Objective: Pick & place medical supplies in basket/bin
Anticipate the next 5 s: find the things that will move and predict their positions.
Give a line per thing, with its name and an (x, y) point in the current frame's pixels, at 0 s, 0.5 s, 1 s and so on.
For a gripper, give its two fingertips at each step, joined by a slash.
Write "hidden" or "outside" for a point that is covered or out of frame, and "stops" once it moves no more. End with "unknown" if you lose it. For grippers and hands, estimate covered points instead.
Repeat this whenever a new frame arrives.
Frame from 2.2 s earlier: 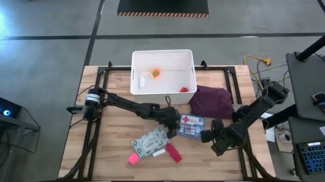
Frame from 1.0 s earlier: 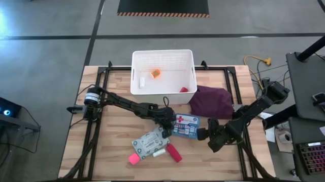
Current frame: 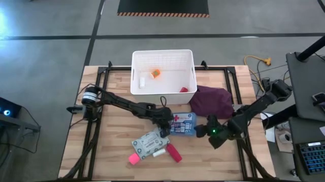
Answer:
blue first aid kit: (182, 124) (180, 123) (180, 123) (180, 123) (180, 123) (181, 122) (182, 122) (181, 123) (178, 106) (174, 83) (166, 67)
robot's left gripper: (169, 130)/(169, 130) (170, 130)/(170, 130) (170, 130)/(170, 130) (170, 130)/(170, 130) (170, 130)/(170, 130) (170, 130)/(170, 130) (171, 130)/(171, 130) (172, 129)/(172, 129) (162, 122)/(162, 122) (146, 114)/(146, 114) (149, 119)/(149, 119)
robot's right gripper: (193, 127)/(197, 126) (188, 126)/(192, 125) (187, 126)/(191, 125) (186, 126)/(191, 124) (185, 126)/(190, 124) (184, 124)/(189, 124) (184, 124)/(189, 123) (184, 127)/(188, 126) (182, 126)/(184, 125) (179, 81)/(182, 80) (167, 72)/(171, 72)

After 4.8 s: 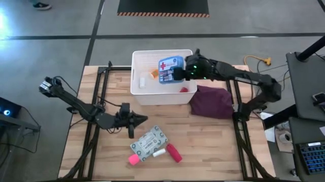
blue first aid kit: (171, 70) (168, 77) (171, 88) stops
long red bandage roll: (174, 153) (174, 153) (174, 153) (174, 153) (174, 153) (173, 153) (172, 152) (172, 147) (175, 110) (175, 69) (161, 89)
robot's left gripper: (148, 117)/(148, 117) (151, 120)/(151, 120) (151, 118)/(151, 118) (148, 128)/(148, 128) (147, 134)/(147, 134) stops
robot's right gripper: (172, 75)/(176, 75) (161, 74)/(165, 75) (175, 78)/(183, 73) (185, 118)/(190, 108) (179, 147)/(186, 138) (173, 159)/(179, 150) (171, 159)/(177, 150) (173, 154)/(175, 150) (180, 109)/(181, 108) (177, 63)/(179, 63) (170, 69)/(177, 66)

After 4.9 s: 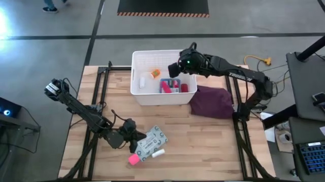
long red bandage roll: (166, 88) (150, 92) hidden hidden hidden hidden hidden hidden hidden hidden hidden
small white gauze roll: (158, 153) (158, 153) (158, 153) (158, 153) hidden hidden hidden hidden (173, 78) (170, 80) (169, 81)
robot's left gripper: (146, 136)/(146, 136) (139, 138)/(139, 139) (138, 144)/(138, 144) (136, 147)/(136, 148) (135, 146)/(135, 146) (135, 145)/(135, 146) (135, 144)/(135, 145) (138, 142)/(138, 142) (136, 146)/(137, 148) (131, 157)/(133, 160) (133, 157)/(139, 163)
robot's right gripper: (170, 68)/(177, 65) (177, 100)/(182, 93) (178, 146)/(179, 137) (168, 161)/(168, 153) (162, 159)/(161, 152) (161, 155)/(161, 152) (163, 131)/(163, 131) (178, 71)/(179, 70) (174, 80)/(179, 73) (176, 94)/(179, 84) (182, 100)/(185, 90)

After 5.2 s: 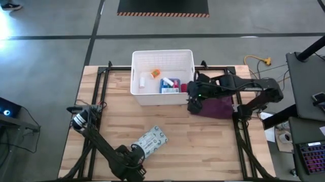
pink bandage roll: hidden hidden hidden hidden (143, 89) (150, 78) (154, 87) stops
robot's left gripper: (132, 157)/(138, 164) (133, 158)/(138, 166) (128, 155)/(133, 162) (127, 149)/(129, 153) (140, 89)/(144, 93) (140, 62)/(147, 66) (134, 97)/(140, 106) (136, 142)/(140, 146) (139, 131)/(139, 131) (138, 130)/(138, 130) (142, 130)/(142, 130)
robot's right gripper: (187, 100)/(190, 90) (192, 101)/(196, 92) (190, 102)/(194, 94) (190, 100)/(194, 93) (195, 103)/(200, 95) (198, 104)/(202, 97) (191, 116)/(194, 108) (177, 140)/(179, 134) (167, 151)/(169, 146) (157, 157)/(159, 155) (158, 147)/(160, 145)

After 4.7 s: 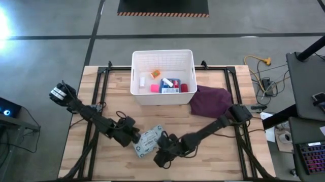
grey patterned dressing packet: (150, 141) (150, 142) (152, 145) (155, 147) (157, 146) (162, 142) (160, 142) (154, 147) (143, 145) stops
robot's left gripper: (140, 130)/(140, 131) (143, 132)/(143, 132) (153, 137)/(153, 137) (154, 141)/(154, 141) (153, 142)/(153, 143) (155, 143)/(155, 143) (155, 142)/(155, 142) (159, 141)/(159, 141) (160, 141)/(160, 142) (137, 126)/(139, 128) (135, 130)/(140, 133)
robot's right gripper: (157, 152)/(159, 150) (158, 147)/(160, 144) (159, 149)/(161, 147) (160, 150)/(161, 147) (160, 144)/(162, 141) (160, 141)/(163, 137) (160, 142)/(163, 137) (161, 143)/(163, 138) (165, 141)/(166, 136) (163, 144)/(165, 138) (158, 152)/(159, 147)

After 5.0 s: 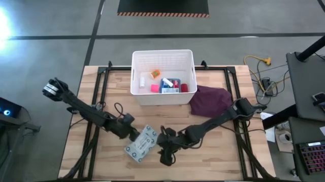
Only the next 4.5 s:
grey patterned dressing packet: (142, 144) (142, 145) (146, 151) (146, 151) (146, 151) (150, 152) (148, 150) (150, 151) (153, 151) (153, 150)
robot's left gripper: (135, 130)/(140, 133) (135, 132)/(139, 135) (142, 136)/(145, 139) (142, 137)/(145, 140) (147, 142)/(149, 145) (153, 147)/(154, 150) (152, 142)/(154, 146) (153, 144)/(156, 148) (156, 144)/(158, 148) (158, 142)/(160, 146)
robot's right gripper: (158, 152)/(159, 147) (153, 151)/(155, 146) (154, 154)/(156, 149) (155, 160)/(157, 155) (155, 157)/(158, 153) (156, 154)/(158, 150) (156, 152)/(158, 149) (155, 150)/(157, 147) (159, 149)/(161, 145) (162, 147)/(164, 143)

